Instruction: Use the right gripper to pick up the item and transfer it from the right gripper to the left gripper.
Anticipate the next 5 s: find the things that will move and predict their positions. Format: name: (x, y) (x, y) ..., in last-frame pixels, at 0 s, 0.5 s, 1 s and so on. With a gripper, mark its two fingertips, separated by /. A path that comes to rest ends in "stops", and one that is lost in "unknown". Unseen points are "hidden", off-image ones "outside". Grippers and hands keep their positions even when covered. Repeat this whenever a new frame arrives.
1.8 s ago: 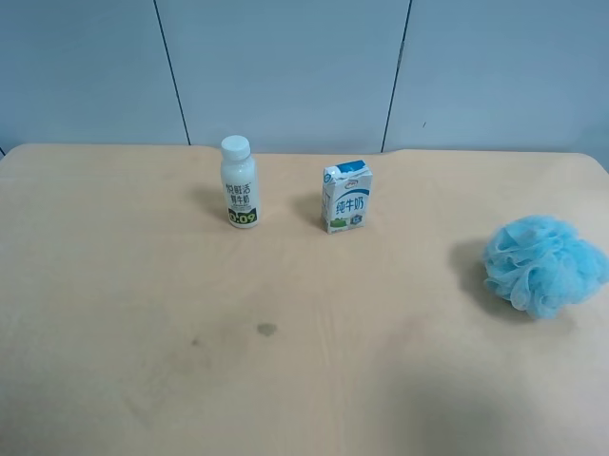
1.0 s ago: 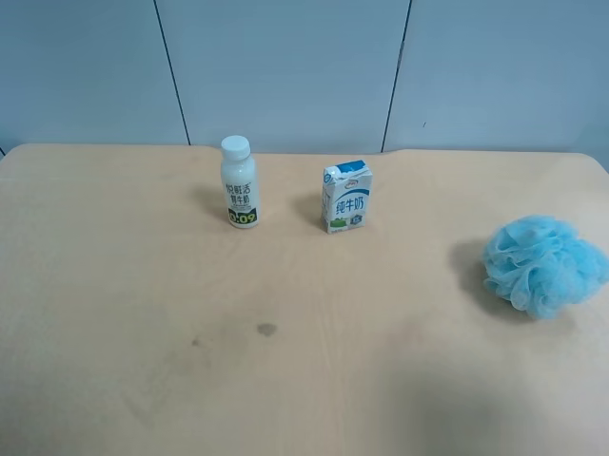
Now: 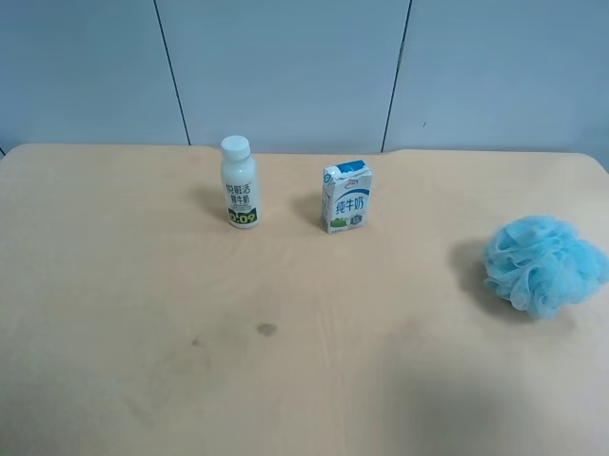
blue mesh bath sponge: (545, 266) (545, 266) (545, 266) (545, 266) (545, 266) (545, 266) (545, 266) (544, 265) (540, 252) (534, 253) (530, 256)
right gripper: outside outside (569, 155)/(607, 172) (534, 183)/(590, 199) (511, 217)/(571, 230) (520, 238)/(580, 247) (538, 254)/(598, 261) (540, 266)/(607, 265) (529, 248)/(590, 248) (523, 251)/(553, 251) (521, 254)/(532, 256)

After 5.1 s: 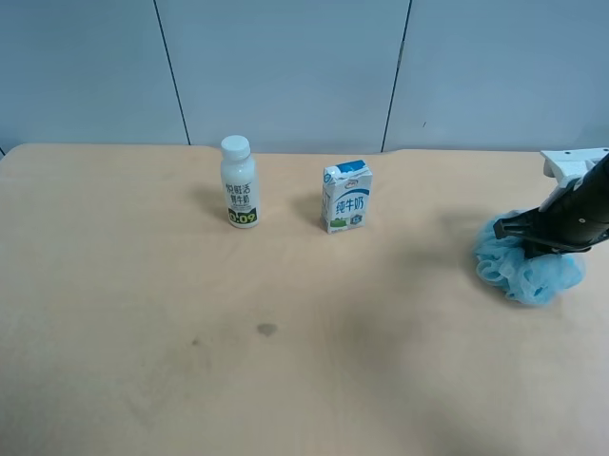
blue mesh bath sponge: (529, 256) (499, 219) (449, 142) (410, 80) (366, 26) (280, 2) (277, 3) (277, 6) (279, 7) (249, 23) (208, 51)
left gripper: outside outside outside outside (86, 70)/(56, 67) (76, 2)/(52, 0) outside (236, 0)/(232, 0) (228, 3)/(224, 3) (211, 23)/(207, 21) (184, 57)/(180, 54)
right gripper: (521, 255)/(530, 256) (496, 204)/(503, 209) (463, 127)/(471, 135) (433, 56)/(442, 64) (419, 0)/(428, 0) outside outside outside outside outside outside

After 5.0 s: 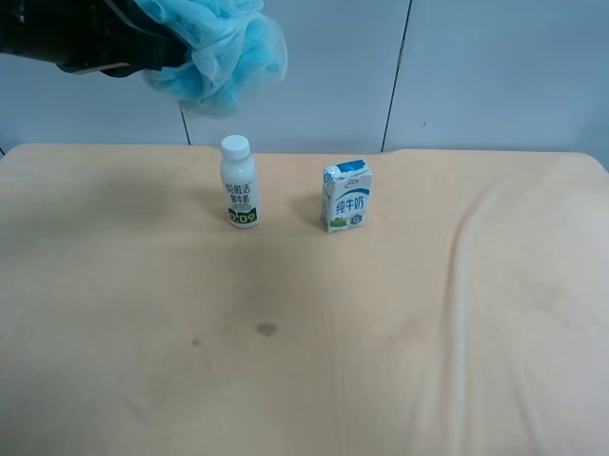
blue mesh bath sponge: (211, 49) (171, 75) (146, 105) (154, 145) (162, 186) (167, 215) (170, 218) (192, 236) (182, 244) stops
left gripper: (187, 54)/(183, 51) (154, 86)/(152, 81) (135, 120)/(134, 114) (146, 161)/(144, 154) (157, 201)/(155, 194) (166, 230)/(163, 222) (166, 231)/(161, 218) (168, 228)/(158, 203) (150, 239)/(143, 209) (61, 247)/(44, 216) outside

